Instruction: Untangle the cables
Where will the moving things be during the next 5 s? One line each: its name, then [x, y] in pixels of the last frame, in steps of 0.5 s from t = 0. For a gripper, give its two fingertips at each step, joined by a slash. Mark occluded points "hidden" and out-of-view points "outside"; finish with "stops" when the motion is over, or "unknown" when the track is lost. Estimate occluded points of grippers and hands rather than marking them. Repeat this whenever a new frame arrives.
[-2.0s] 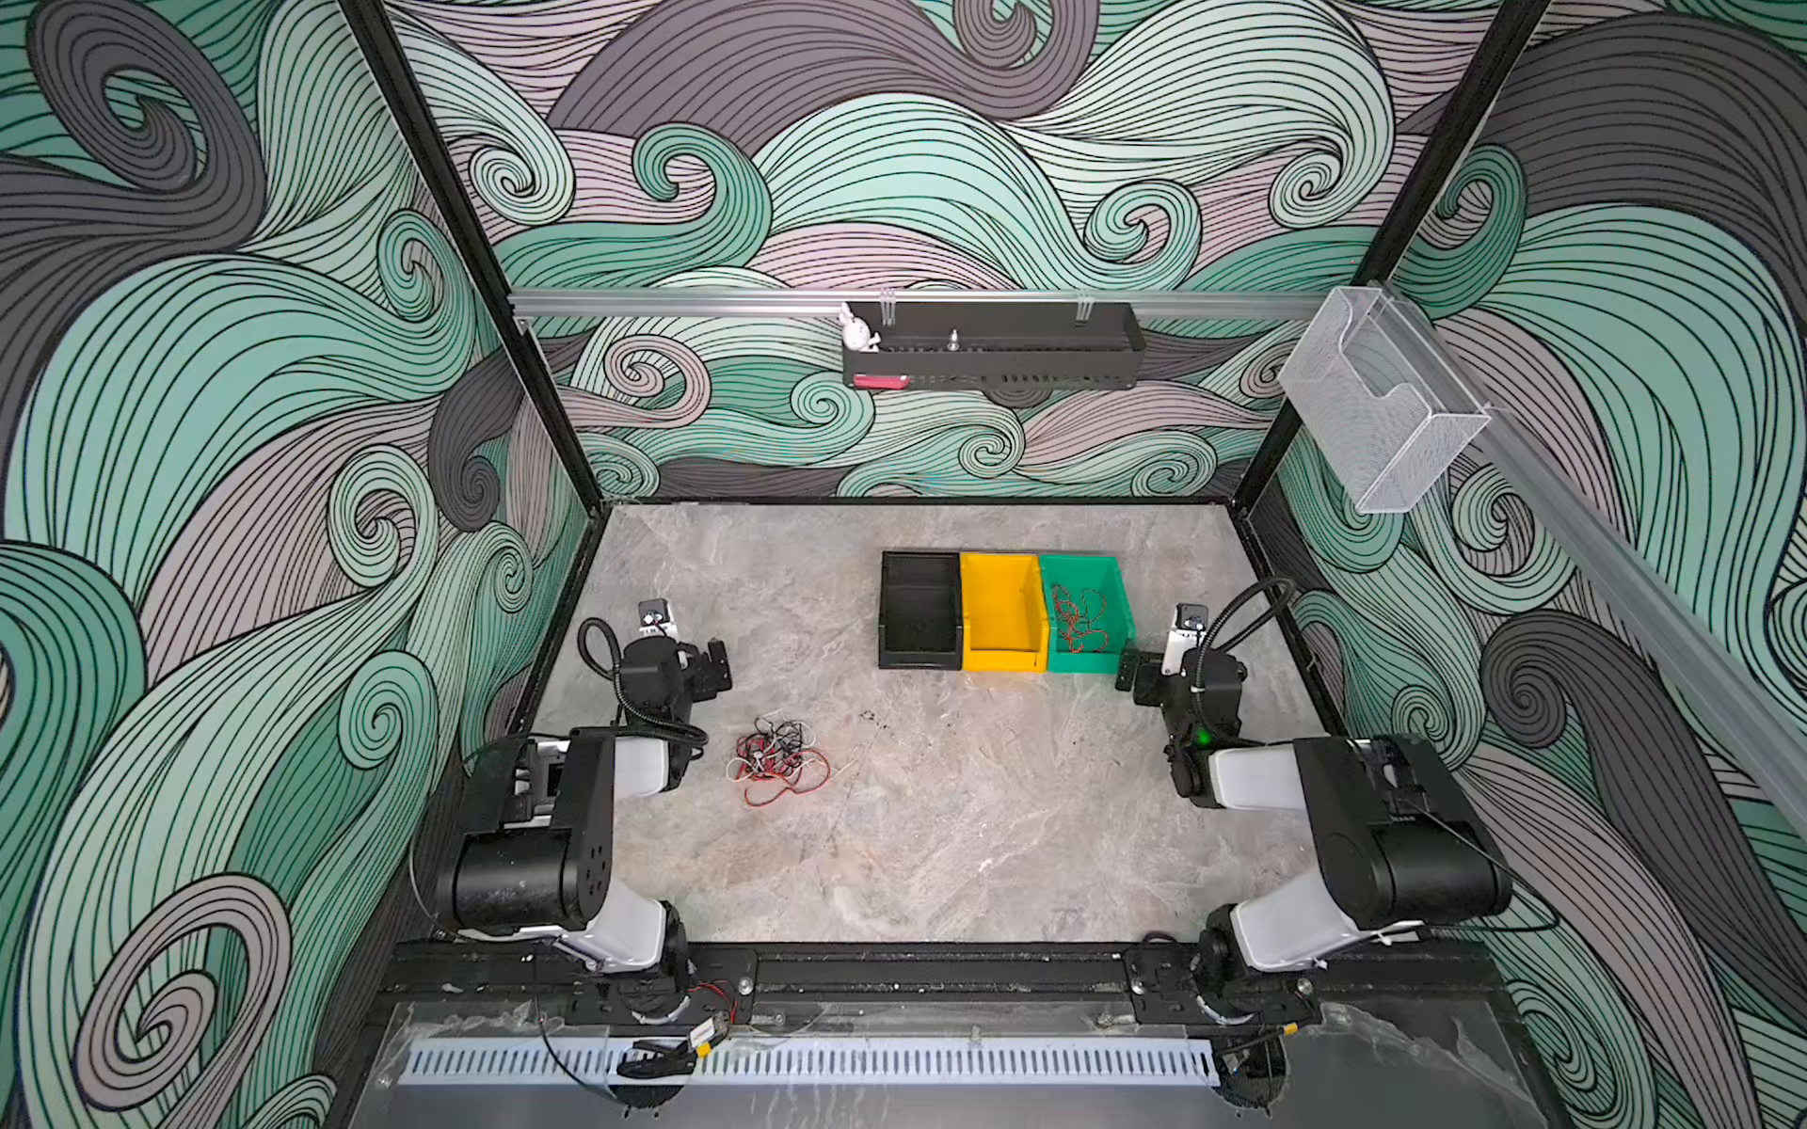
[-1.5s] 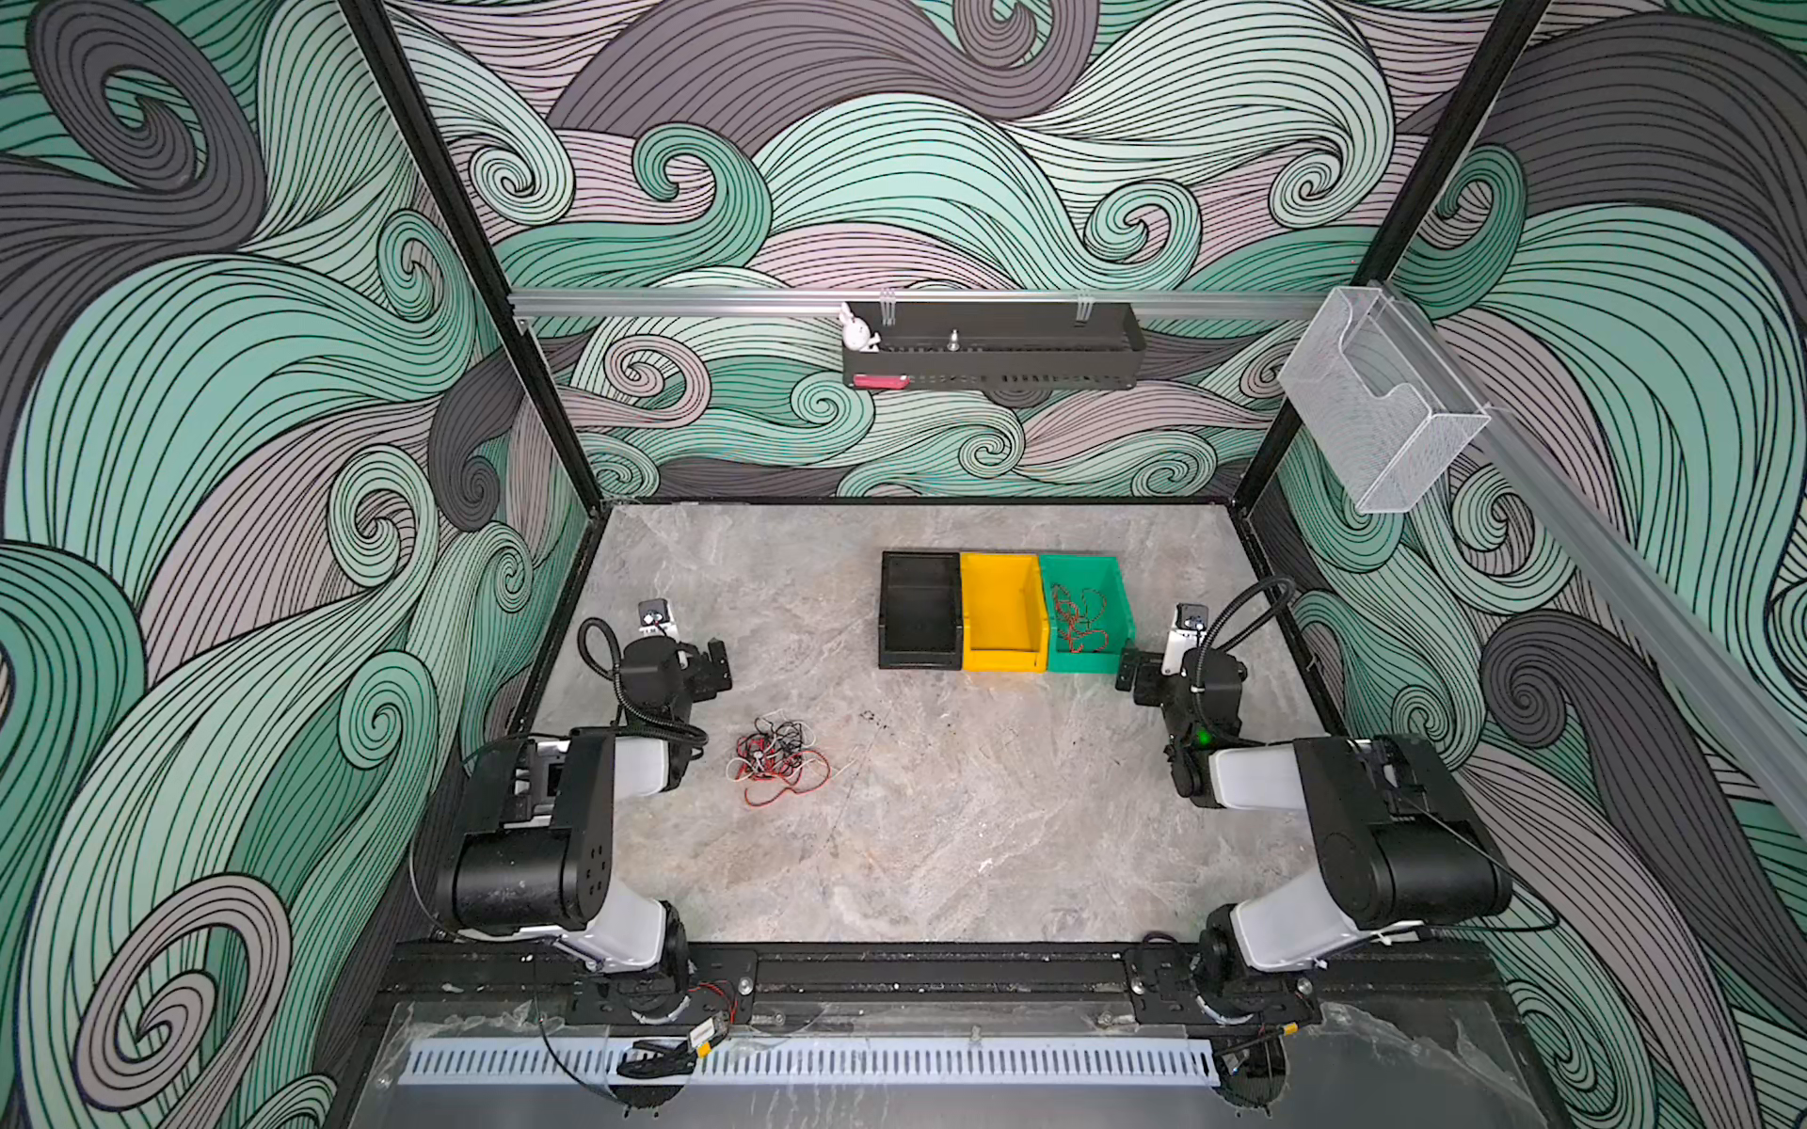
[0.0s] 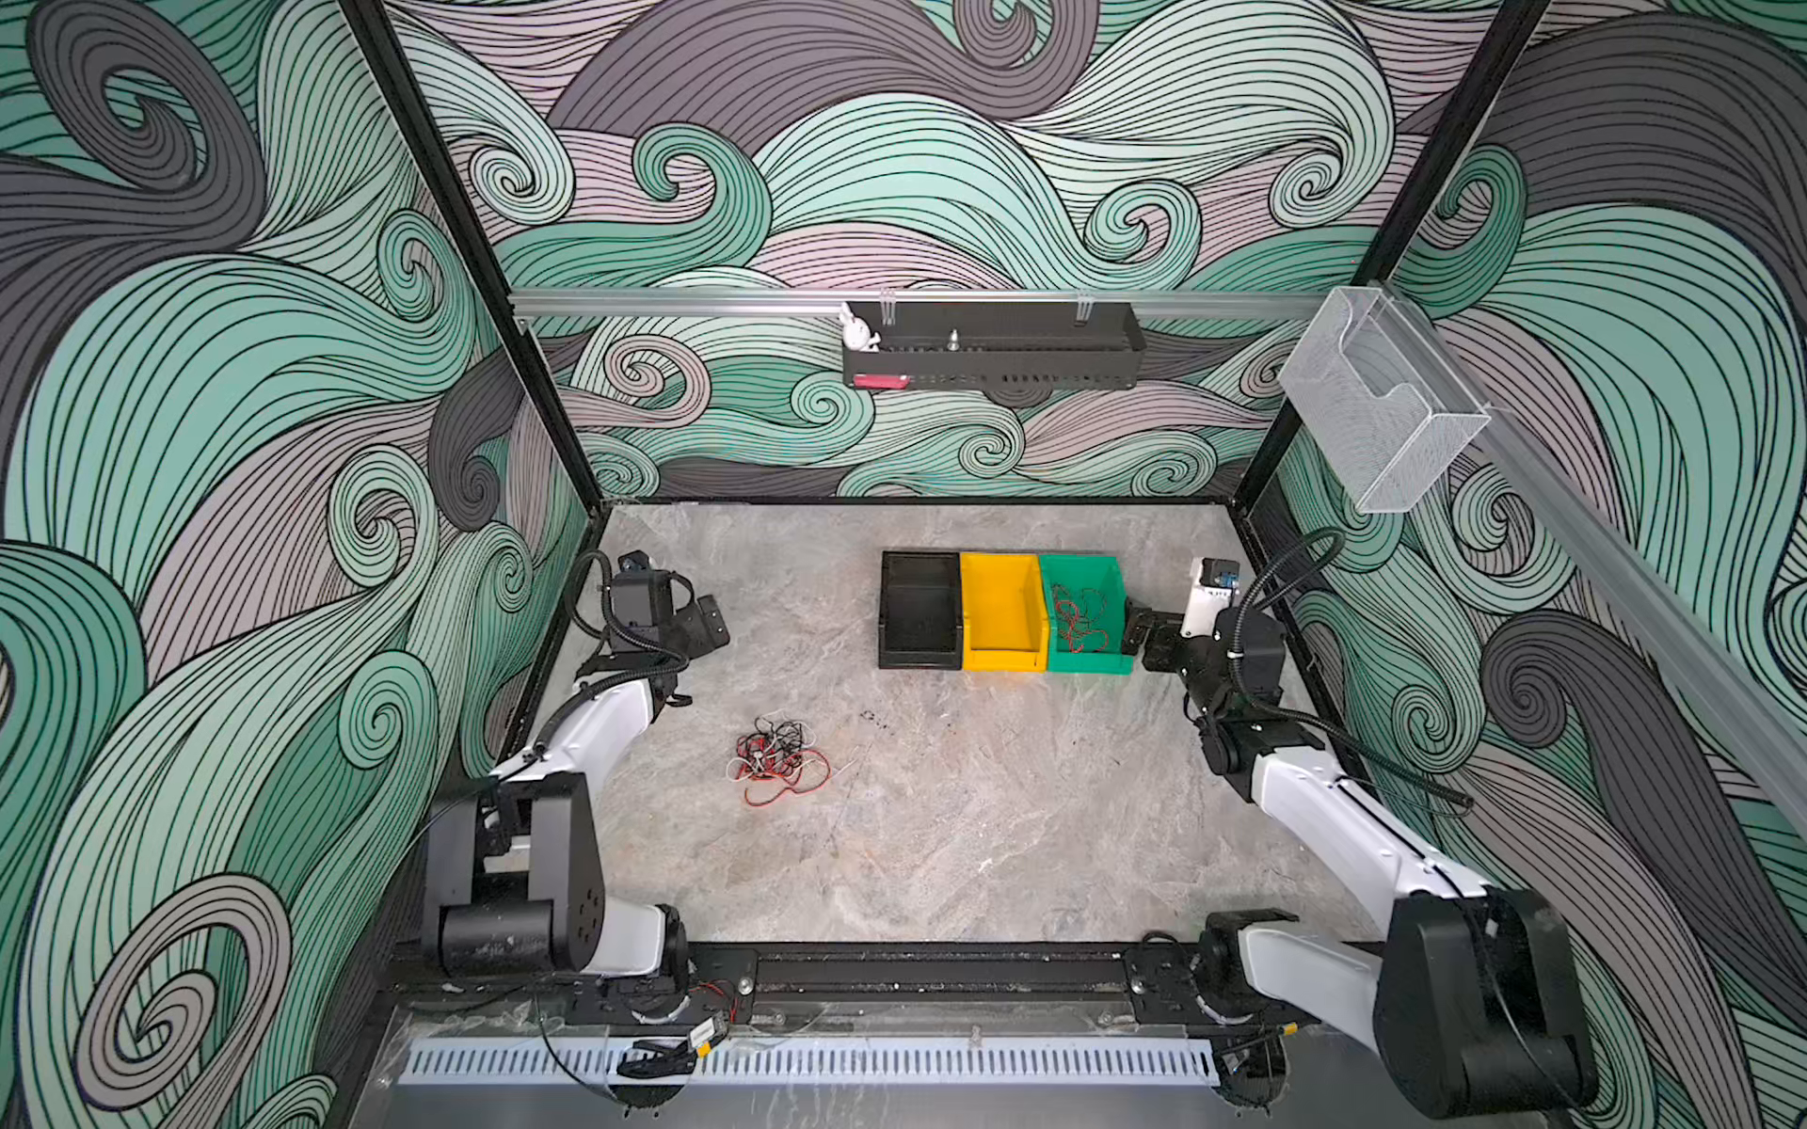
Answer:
red cable: [779, 768] [781, 767] [798, 763] [816, 759] stops
black cable: [776, 748] [778, 748] [794, 744] [810, 739] [824, 737] [822, 739] stops
white cable: [782, 754] [783, 753] [801, 749] [819, 745] [836, 745] stops
left gripper: [711, 598]/[726, 638] [736, 647]/[758, 683] [772, 695]/[784, 727] [808, 742]/[810, 771] [813, 742]/[816, 771] [805, 751]/[810, 773] [802, 757]/[808, 773] stops
right gripper: [1124, 646]/[1132, 604] [1080, 695]/[1077, 644] [1022, 745]/[1011, 698] [963, 796]/[946, 751] [912, 782]/[895, 742] [889, 799]/[878, 765] [887, 797]/[876, 766] [891, 799]/[880, 773] [894, 802]/[887, 783] [898, 801]/[894, 787] [924, 795]/[919, 783]

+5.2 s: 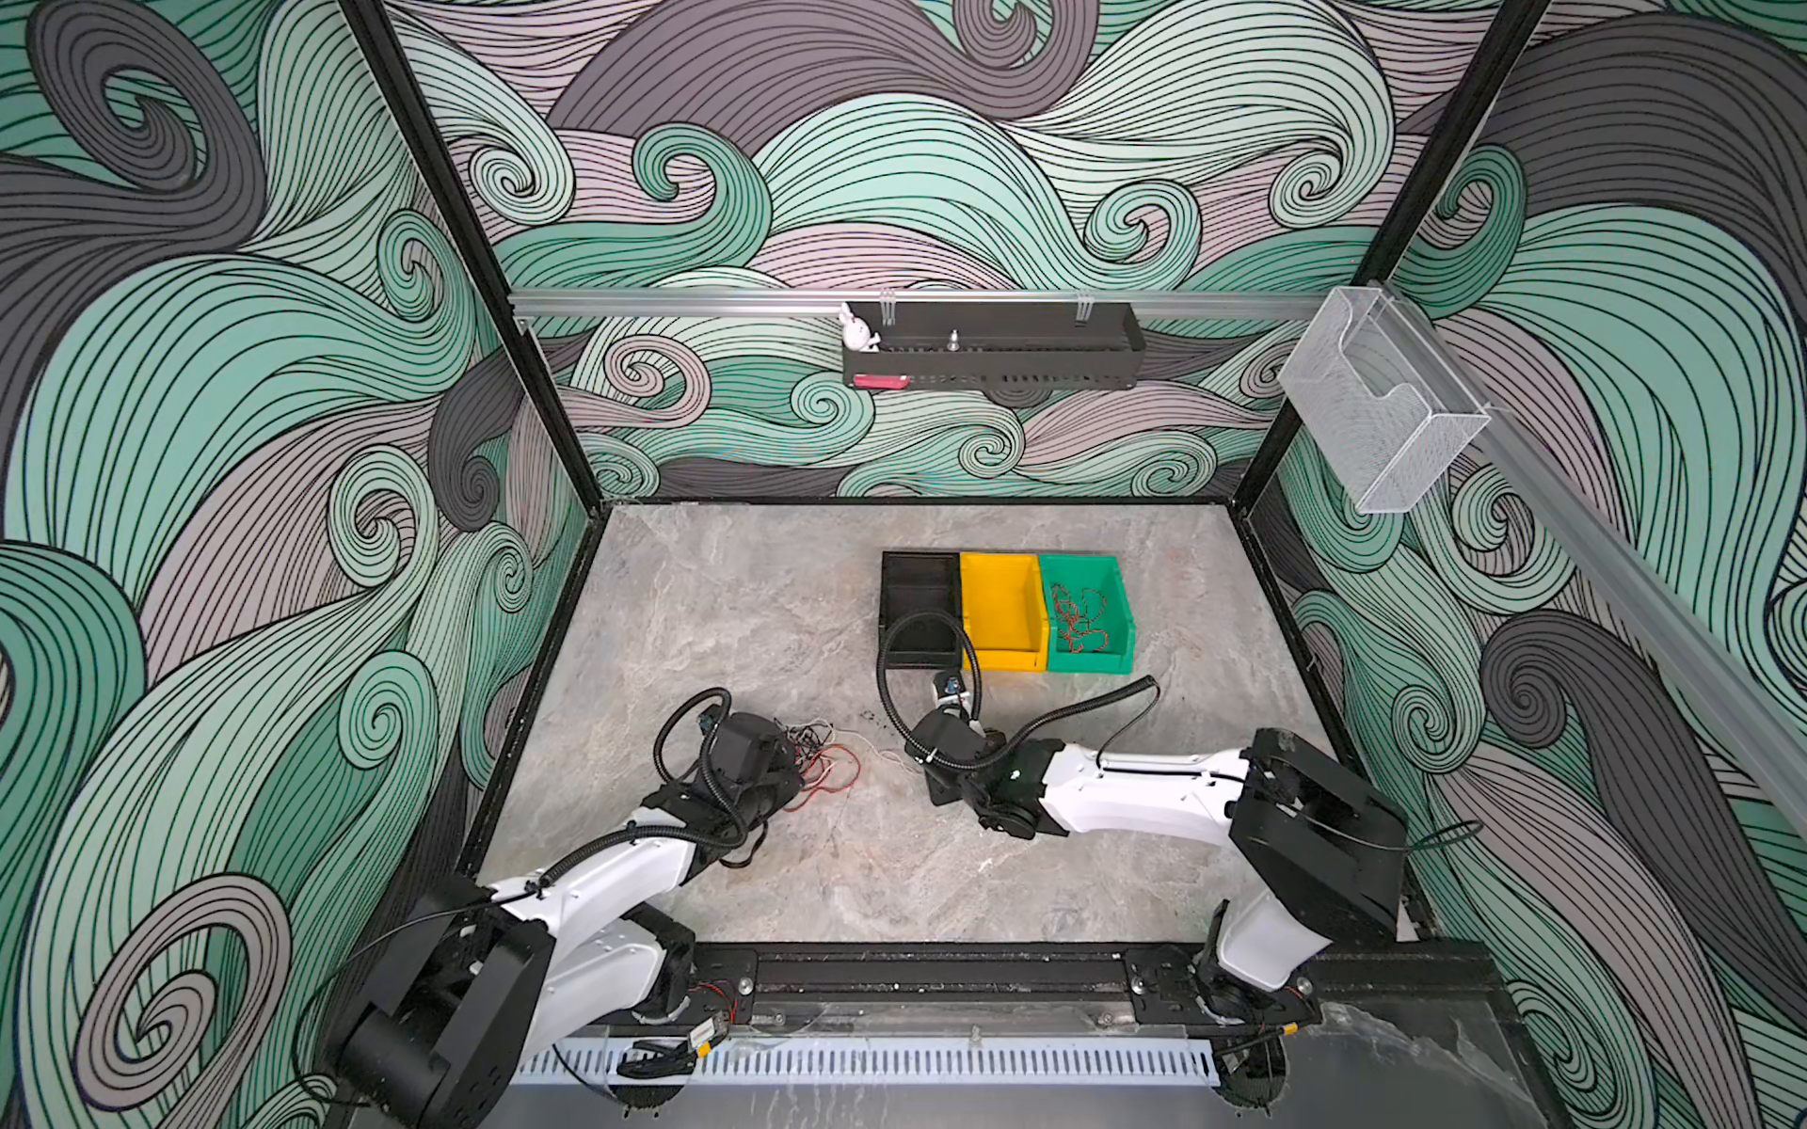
red cable: [816, 768] [808, 768] [801, 768] [792, 768] [783, 768] [780, 770] [779, 769] [788, 766] stops
white cable: [853, 745] [870, 744] [887, 743] [909, 742] [918, 744] [897, 748] [877, 751] [863, 749] stops
right gripper: [935, 793]/[929, 782] [970, 781]/[966, 770] [1006, 769]/[1003, 758] [1046, 759]/[1044, 747] [1085, 751]/[1085, 739] [1114, 743]/[1116, 732] [1128, 737]/[1130, 722] [1019, 746]/[1013, 726] [922, 749]/[913, 731] [884, 751]/[877, 738] [893, 748]/[887, 736]

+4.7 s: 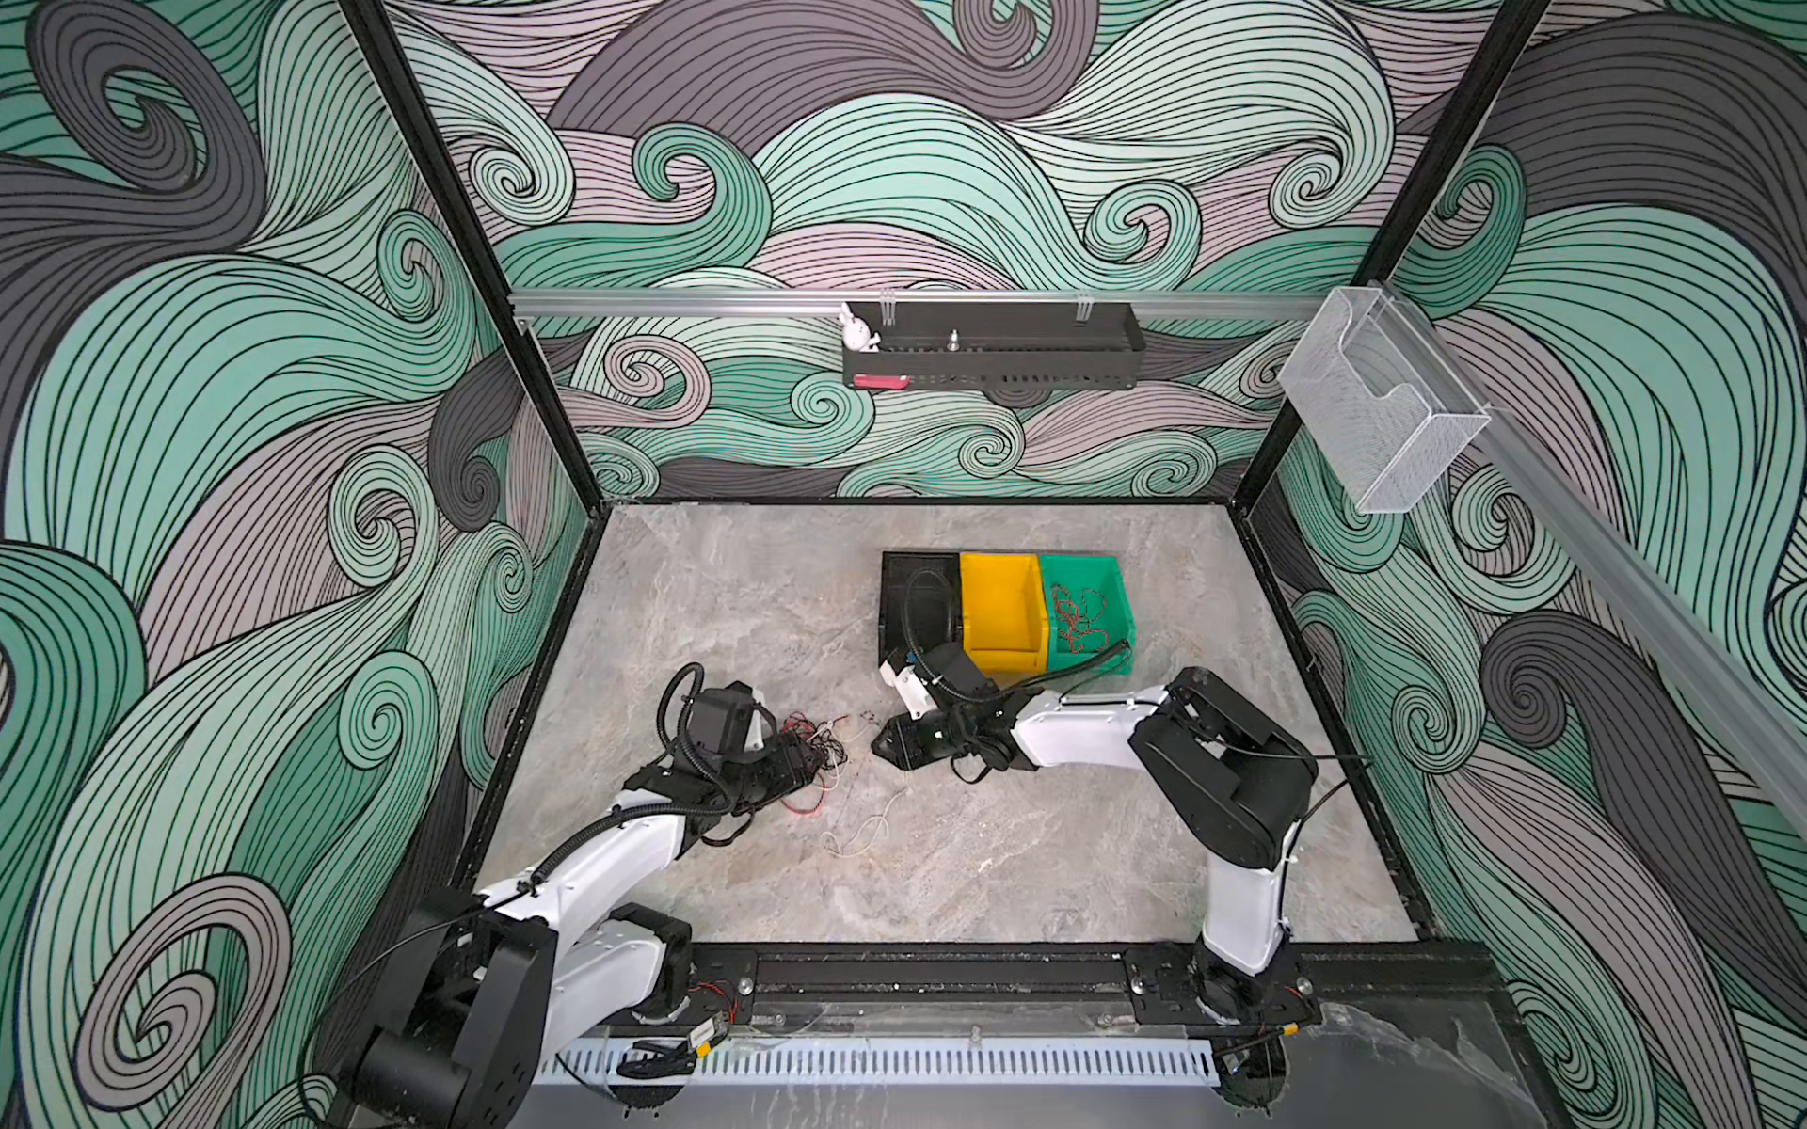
white cable: [853, 754] [861, 756] [893, 751] [942, 740] [977, 728] [996, 715] [968, 666] [940, 629] [918, 599] stops
left gripper: [808, 754]/[813, 768] [787, 760]/[793, 772] [771, 762]/[777, 773] [759, 765]/[765, 776] [761, 766]/[767, 778] [777, 763]/[782, 774] [795, 760]/[801, 771] stops
right gripper: [878, 754]/[872, 742] [902, 744]/[897, 732] [939, 741]/[935, 730] [996, 739]/[993, 728] [1035, 726]/[1032, 715] [1044, 704]/[1041, 693] [1017, 634]/[1014, 625] [976, 588]/[974, 580] [937, 555]/[934, 546] [923, 575]/[919, 567] [916, 598]/[910, 589]

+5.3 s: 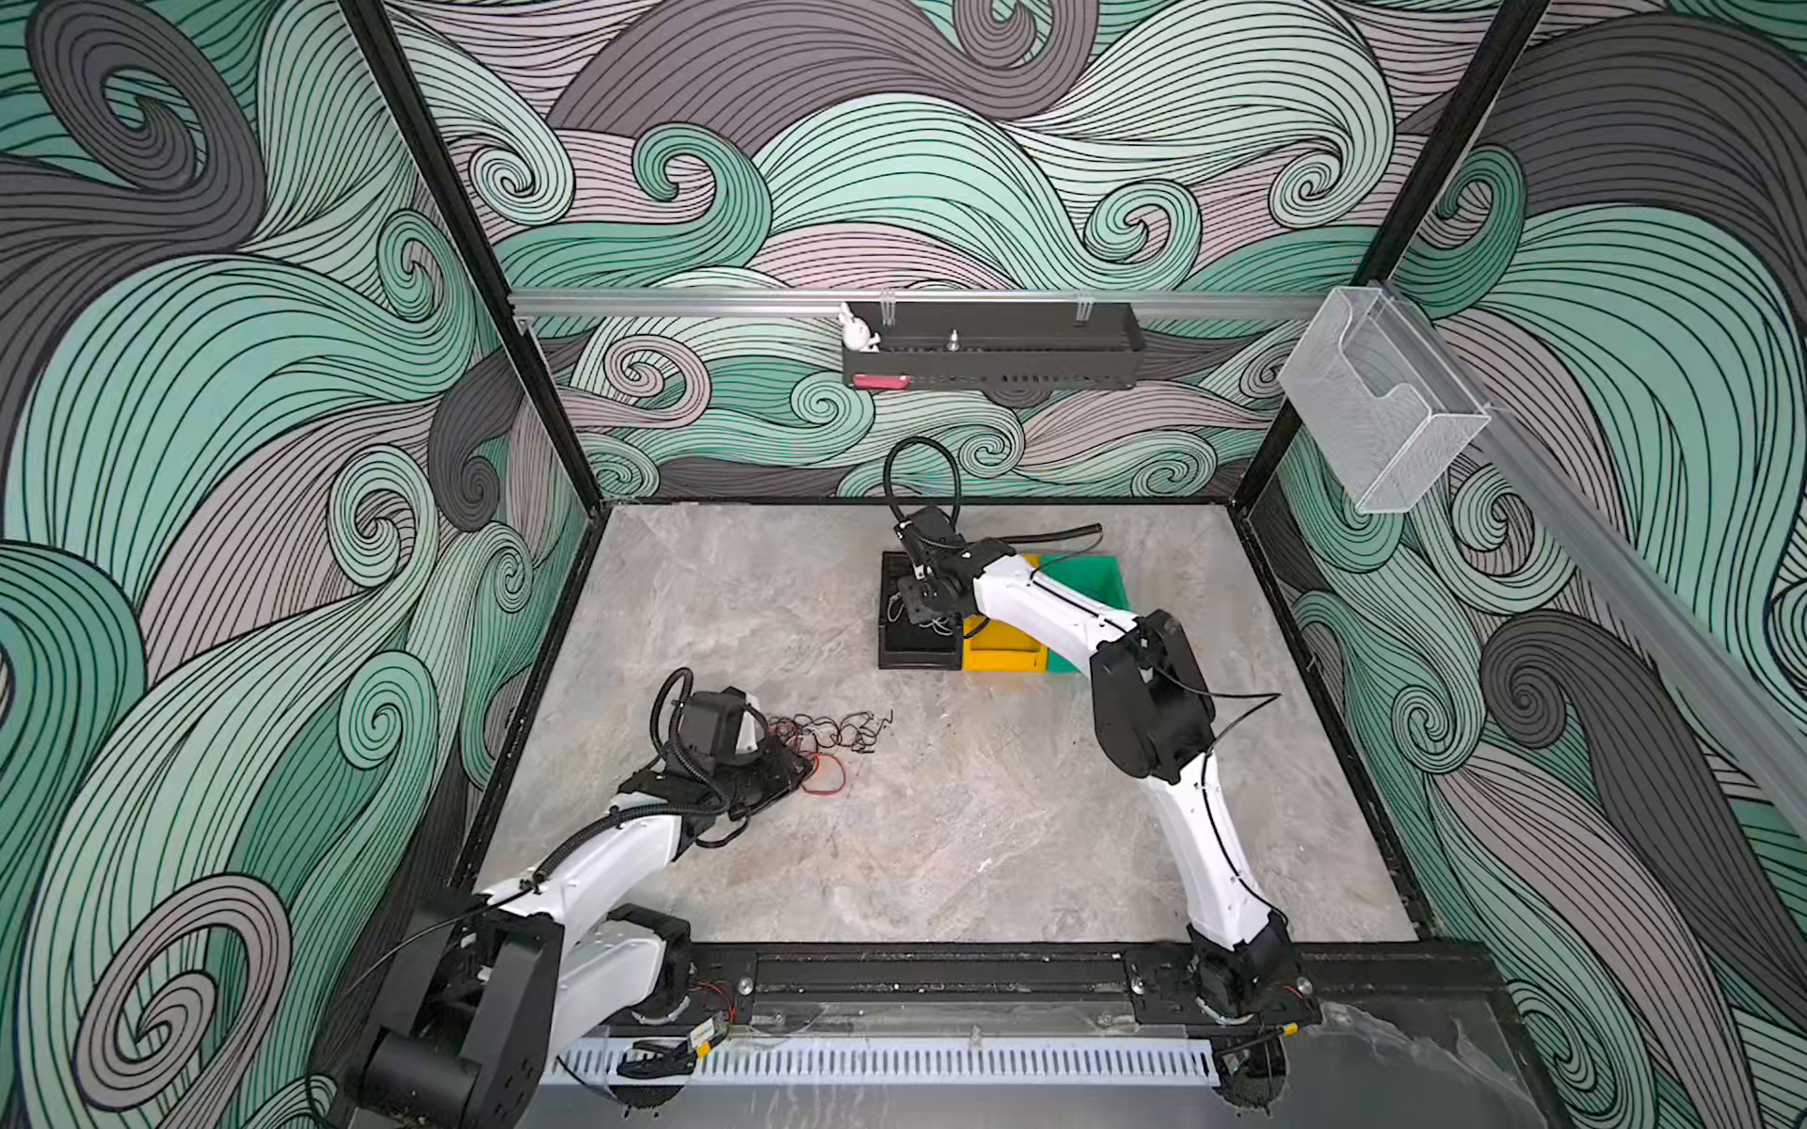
red cable: [805, 756] [812, 756] [830, 756] [829, 756] [824, 756] [822, 758] [819, 759] [821, 760] [831, 763] stops
black cable: [847, 734] [848, 732] [853, 725] [851, 725] [847, 725] [846, 728] [846, 734] [862, 744] [916, 761] [937, 757] [952, 755]
left gripper: [805, 759]/[810, 771] [814, 761]/[820, 774] [842, 769]/[850, 791] [834, 775]/[840, 803] [801, 767]/[807, 794] [794, 763]/[800, 785] [792, 767]/[797, 782] [795, 771]/[800, 782] [800, 774]/[805, 785] stops
right gripper: [915, 607]/[906, 596] [942, 614]/[929, 596] [937, 706]/[925, 684] [920, 739]/[905, 720] [888, 733]/[872, 713] [851, 726]/[837, 707] [853, 736]/[840, 721] [880, 750]/[872, 738] [932, 767]/[927, 756] [979, 763]/[975, 751] [1014, 761]/[1011, 750]

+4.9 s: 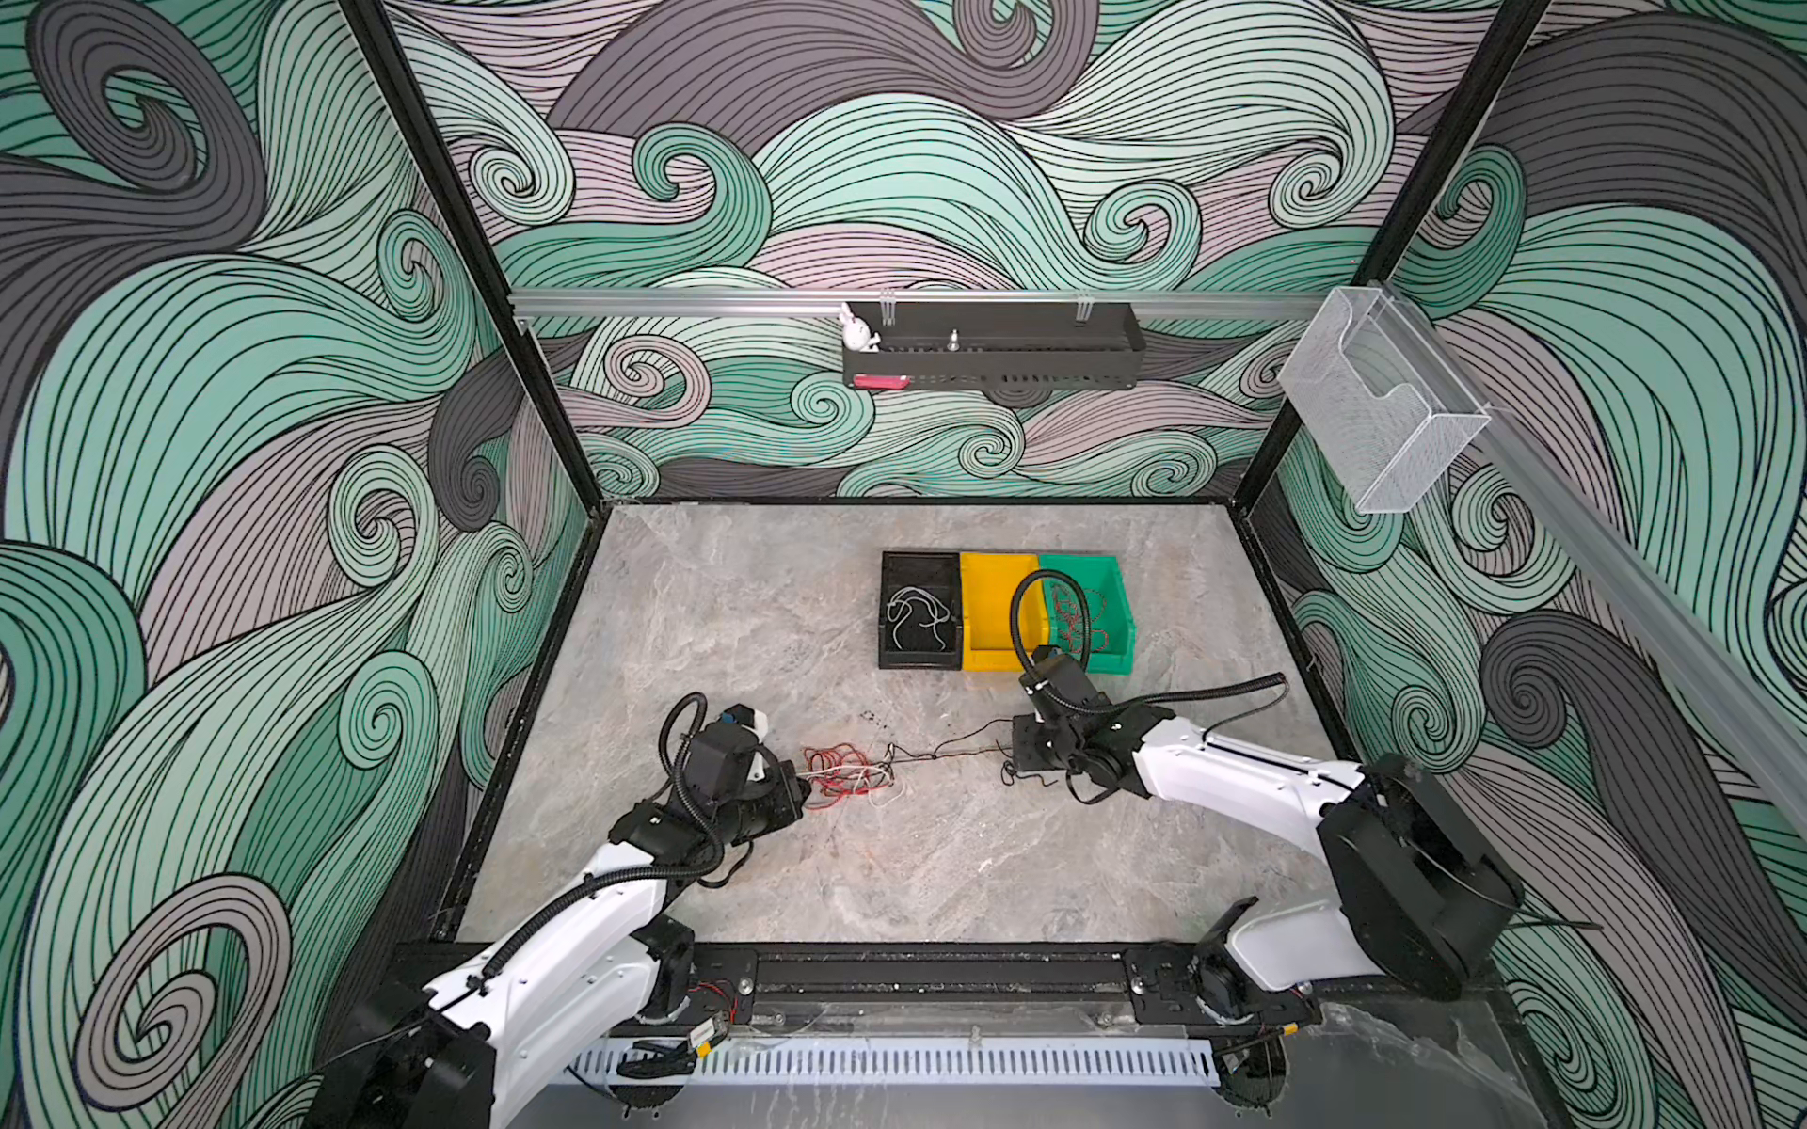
black cable: [954, 754] [945, 761] [929, 764] [923, 765] [921, 763] [921, 756] [914, 756] [910, 754] [916, 749] [914, 765] [909, 768]
left gripper: [805, 782]/[808, 793] [802, 784]/[805, 798] [811, 778]/[814, 799] [822, 778]/[825, 802] [834, 775]/[836, 801] [849, 766]/[849, 793] [863, 769]/[863, 793] [871, 773]/[871, 791] [863, 776]/[863, 790] stops
right gripper: [1016, 759]/[1014, 748] [1005, 769]/[1002, 757] [989, 771]/[984, 759] [982, 773]/[977, 762] [977, 771]/[971, 760] [963, 756]/[958, 745] [946, 755]/[943, 745] [934, 752]/[934, 743] [970, 733]/[970, 722] [1005, 745]/[999, 725] [958, 777]/[950, 758]

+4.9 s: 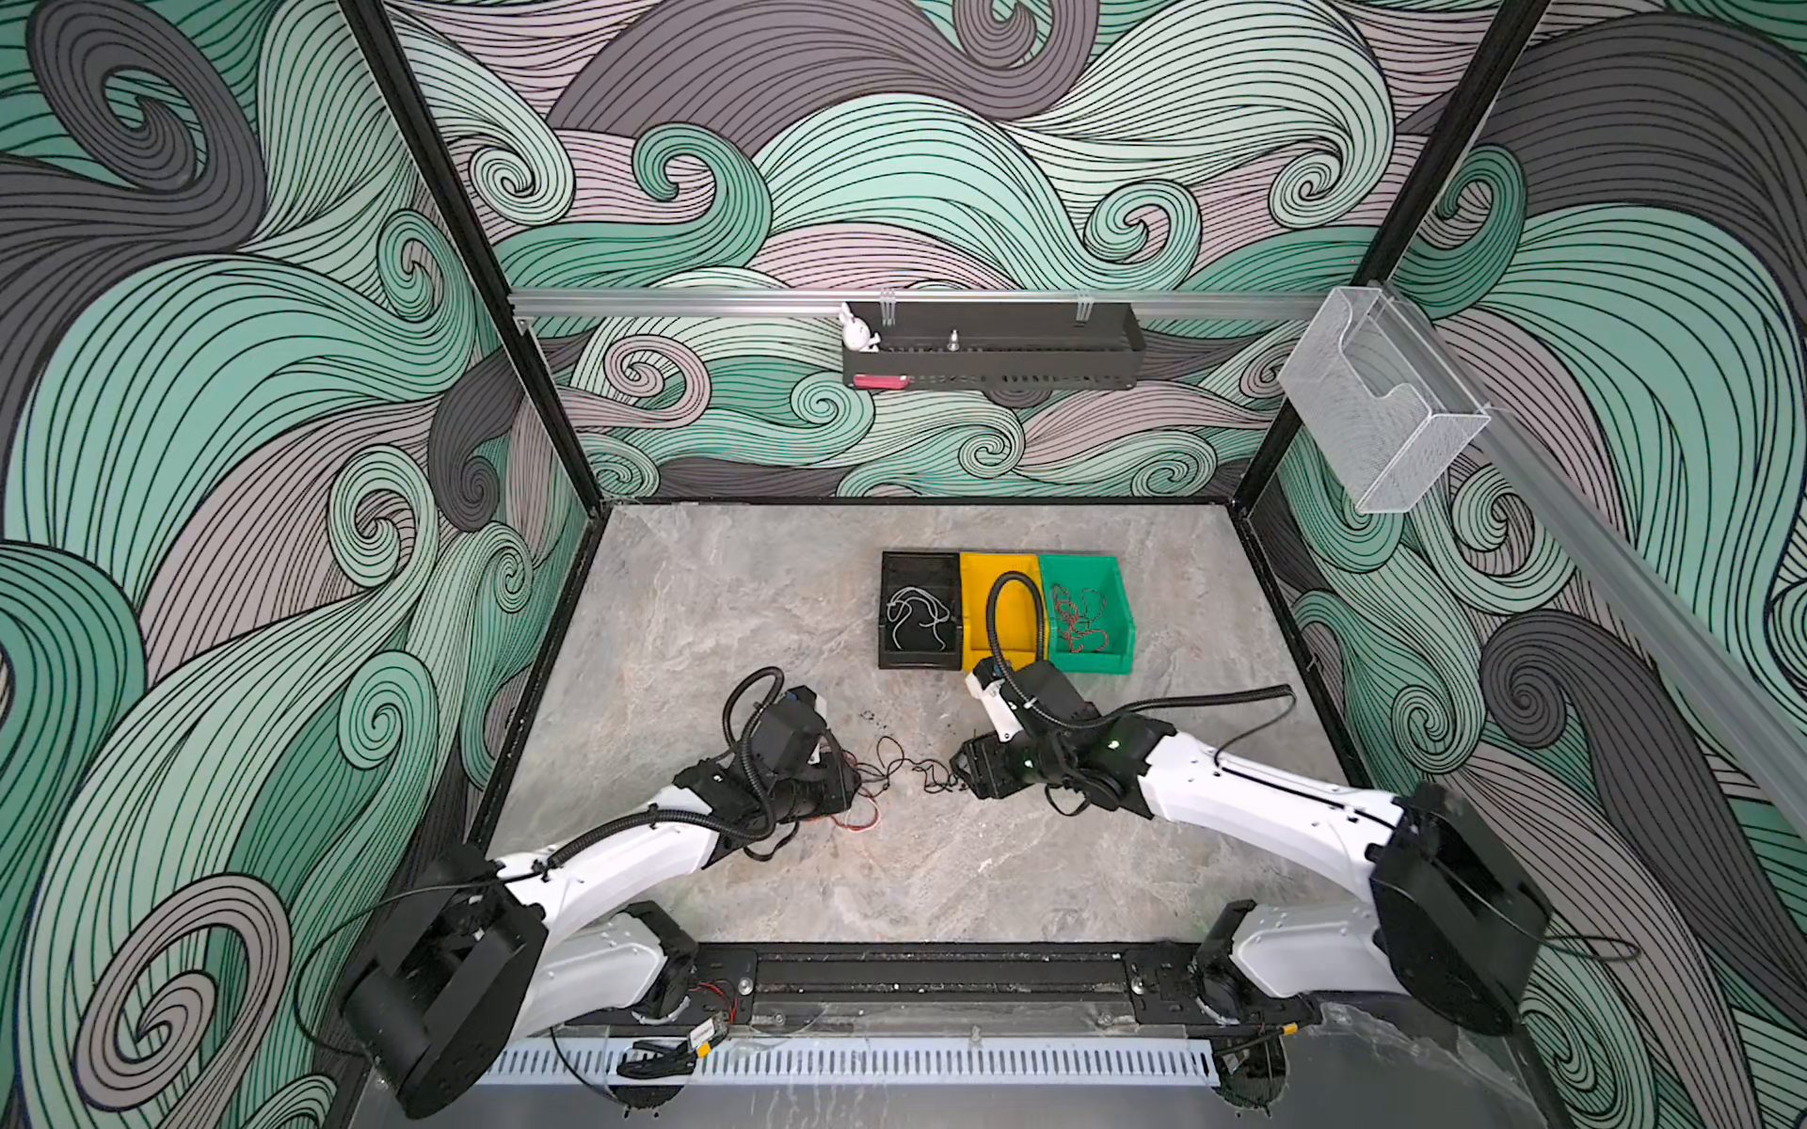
black cable: [909, 768] [906, 768] [906, 771] [940, 751] [960, 731] [977, 711] [977, 717] [956, 722] [924, 739] [909, 739] [909, 739]
left gripper: [853, 779]/[853, 793] [850, 779]/[850, 793] [841, 785]/[841, 796] [841, 785]/[841, 796] [841, 785]/[841, 796] [839, 785]/[839, 796] [836, 785]/[836, 799] [860, 761]/[860, 786] [915, 755]/[912, 773] [940, 765]/[937, 776] [932, 759]/[929, 771]
right gripper: [960, 776]/[952, 756] [952, 779]/[943, 762] [960, 765]/[954, 754] [1016, 721]/[1013, 711] [1062, 677]/[1059, 669] [1121, 632]/[1118, 624] [1112, 638]/[1110, 629] [1044, 672]/[1041, 664] [983, 698]/[983, 689] [949, 711]/[949, 703] [952, 708]/[952, 700]

